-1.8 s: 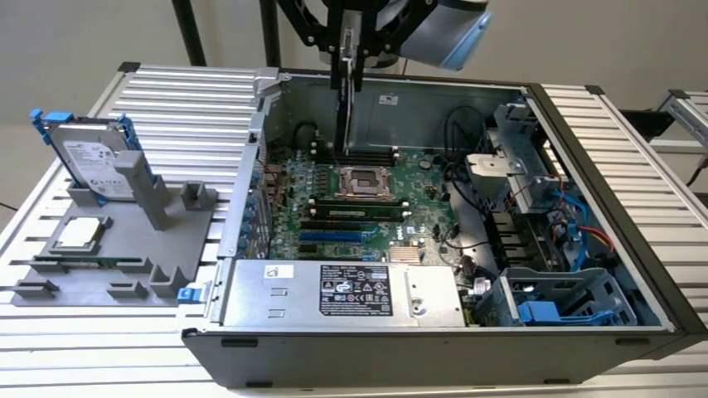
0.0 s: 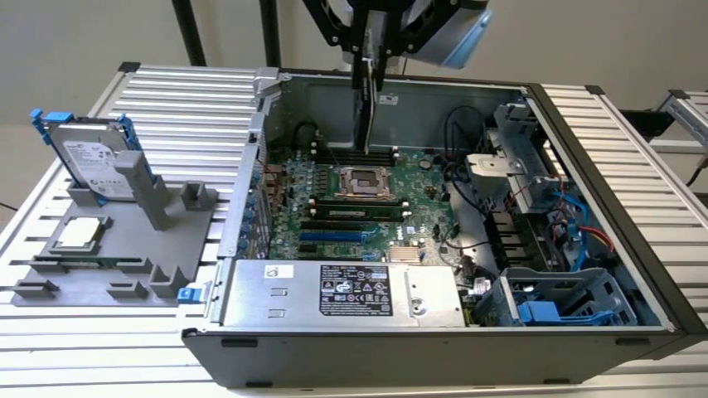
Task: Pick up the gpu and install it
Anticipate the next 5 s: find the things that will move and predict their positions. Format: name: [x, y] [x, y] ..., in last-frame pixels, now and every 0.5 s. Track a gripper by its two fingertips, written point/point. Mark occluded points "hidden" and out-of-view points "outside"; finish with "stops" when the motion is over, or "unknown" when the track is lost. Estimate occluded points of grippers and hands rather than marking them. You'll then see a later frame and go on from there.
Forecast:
graphics card with black cooler: [365, 103] [368, 102] [372, 102] [375, 102] [377, 102] [379, 102] stops
gripper: [368, 86]/[368, 86] [373, 87]/[373, 87] [375, 87]/[375, 87] [377, 87]/[377, 87] [379, 87]/[379, 87] [381, 87]/[381, 87] stops

